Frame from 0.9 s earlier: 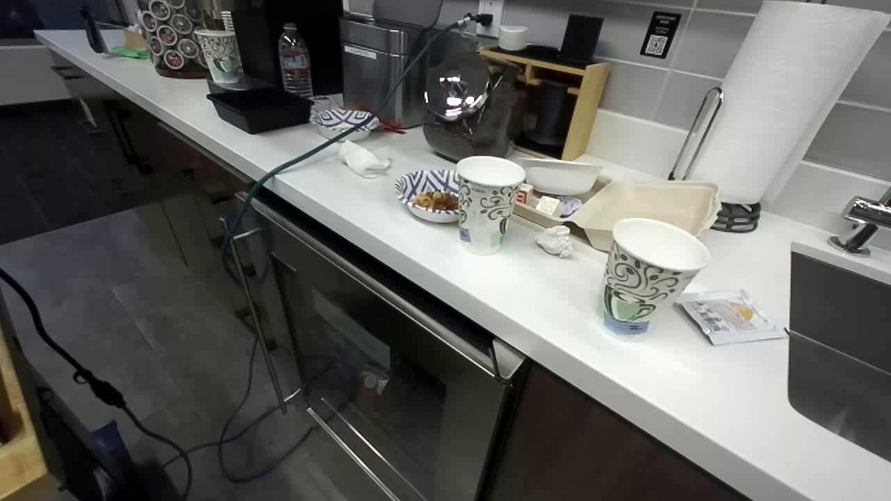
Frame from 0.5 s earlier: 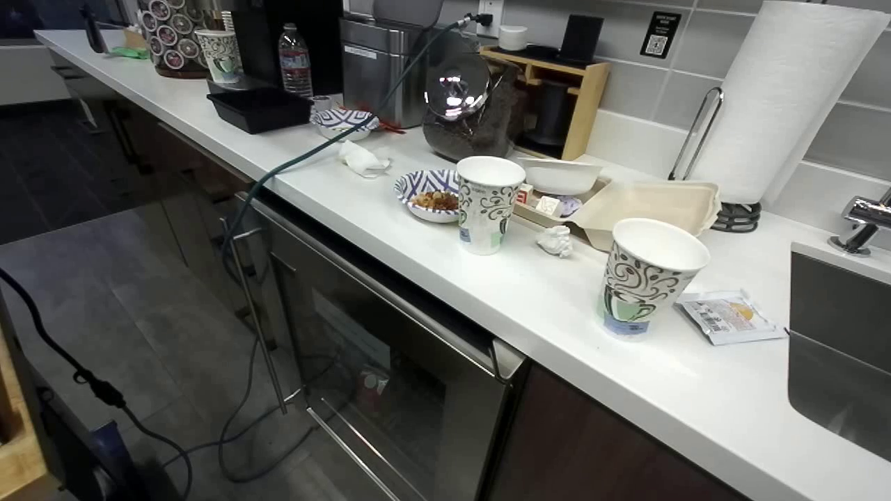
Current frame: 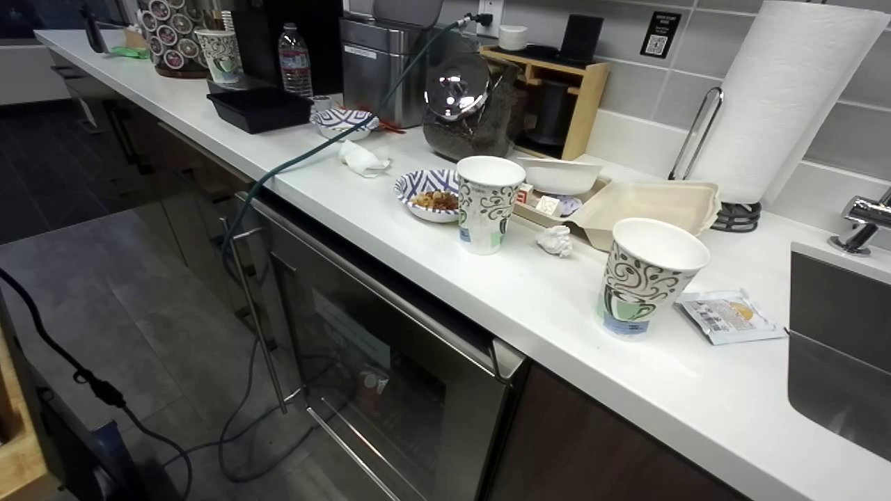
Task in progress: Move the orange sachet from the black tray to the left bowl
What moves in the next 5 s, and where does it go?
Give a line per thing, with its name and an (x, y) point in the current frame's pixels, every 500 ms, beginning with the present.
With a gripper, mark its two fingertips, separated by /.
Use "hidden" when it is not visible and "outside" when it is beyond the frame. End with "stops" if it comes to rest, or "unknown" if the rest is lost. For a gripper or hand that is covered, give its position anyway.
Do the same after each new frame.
gripper: outside outside outside (185, 6)/(175, 11) (224, 50)/(210, 50) (241, 73)/(226, 70) (266, 109)/(255, 104) (276, 119)/(268, 115) (270, 121)/(262, 117) stops

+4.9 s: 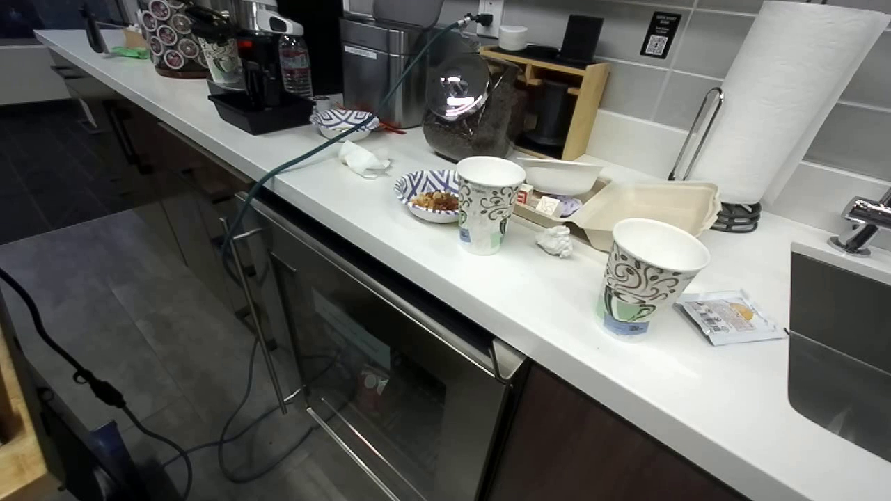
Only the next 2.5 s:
orange sachet: hidden hidden (259, 103) (297, 66) (304, 55) (308, 46)
gripper: (271, 125)/(262, 121) (265, 125)/(262, 124) (266, 104)/(265, 104) (299, 61)/(299, 61) (337, 62)/(337, 61) (328, 64)/(327, 60)

